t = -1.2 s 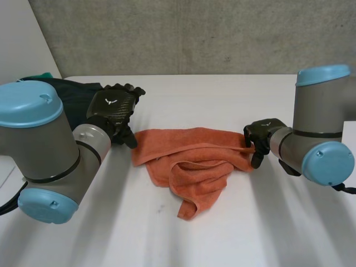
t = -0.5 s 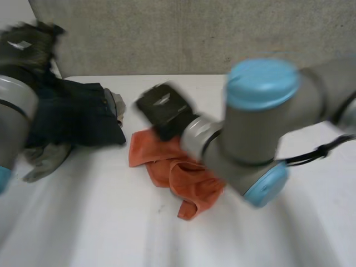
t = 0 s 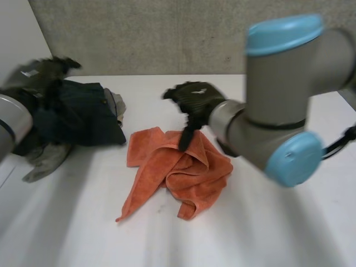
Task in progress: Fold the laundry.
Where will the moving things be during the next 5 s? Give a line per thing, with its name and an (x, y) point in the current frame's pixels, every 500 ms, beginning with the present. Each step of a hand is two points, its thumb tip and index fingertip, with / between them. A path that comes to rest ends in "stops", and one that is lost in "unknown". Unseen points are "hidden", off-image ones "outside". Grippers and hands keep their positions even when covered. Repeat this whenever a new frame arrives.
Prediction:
orange towel: (178, 169) (178, 168) (184, 157) (195, 146) (195, 154) (195, 155) (196, 156) (198, 153) (197, 120) (167, 110) (139, 104)
left robot hand: (81, 128)/(80, 66) (135, 181)/(144, 143) (128, 161)/(132, 140) (115, 156)/(121, 135) (110, 175)/(114, 149) (116, 177)/(121, 154) (123, 179)/(128, 158) (122, 163)/(128, 146) (108, 83)/(114, 70) (105, 86)/(109, 73) (101, 68)/(104, 49)
right robot hand: (182, 148)/(164, 97) (226, 175)/(223, 143) (230, 147)/(226, 131) (256, 139)/(244, 119) (276, 182)/(260, 151) (277, 172)/(264, 145) (278, 162)/(268, 139) (289, 148)/(280, 128) (315, 91)/(313, 68) (293, 95)/(288, 62) (245, 133)/(236, 98)

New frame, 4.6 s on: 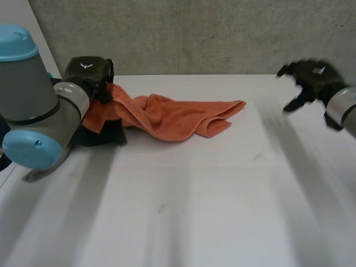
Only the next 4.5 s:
orange towel: (161, 115) (133, 101) (121, 106) (201, 150) (206, 14) (196, 129) (188, 132) (188, 130) (189, 128) (189, 127)
left robot hand: (106, 101)/(110, 87) (100, 60)/(103, 39) (70, 53)/(72, 27) (100, 139)/(104, 125) outside (115, 146)/(118, 125) (91, 152)/(99, 133) (86, 150)/(95, 131) (80, 148)/(91, 128) (77, 146)/(89, 127)
right robot hand: (285, 110)/(278, 75) (235, 139)/(226, 104) (245, 116)/(241, 105) (315, 117)/(308, 110) outside (281, 150)/(273, 139) (286, 155)/(278, 144) (290, 156)/(282, 144) (294, 156)/(286, 145) (297, 156)/(289, 145)

